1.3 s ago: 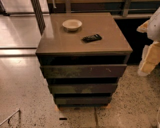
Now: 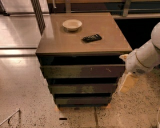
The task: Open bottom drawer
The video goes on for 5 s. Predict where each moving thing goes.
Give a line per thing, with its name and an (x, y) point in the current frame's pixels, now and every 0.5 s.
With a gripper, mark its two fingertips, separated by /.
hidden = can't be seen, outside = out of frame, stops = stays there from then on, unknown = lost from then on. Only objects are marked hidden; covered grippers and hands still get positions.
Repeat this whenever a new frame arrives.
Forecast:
robot gripper with yellow fingers: (120, 57)/(121, 93) (111, 68)/(111, 101) (111, 69)/(110, 102) (108, 80)/(107, 110) (105, 92)/(104, 119) (103, 100)/(103, 125) (102, 101)/(103, 126) (102, 102)/(103, 127) (100, 103)/(102, 127) (100, 103)/(102, 127) (99, 102)/(101, 126)

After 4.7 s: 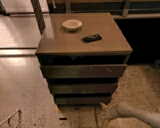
dark gray drawer: (83, 100) (83, 100) (83, 100) (83, 100) (83, 100) (83, 100) (83, 100) (83, 100) (83, 102) (83, 103) (83, 104)
robot gripper with yellow fingers: (100, 103)/(102, 127) (98, 101)/(101, 125) (96, 100)/(99, 122) (96, 97)/(98, 118) (95, 95)/(97, 115) (95, 94)/(97, 113) (94, 94)/(97, 113) (94, 95)/(97, 115) (94, 97)/(99, 117) (96, 100)/(101, 120) (97, 102)/(102, 124)

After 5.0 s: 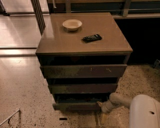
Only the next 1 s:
robot gripper with yellow fingers: (97, 102)/(102, 124) (98, 105)/(104, 126) (99, 109)/(106, 127)

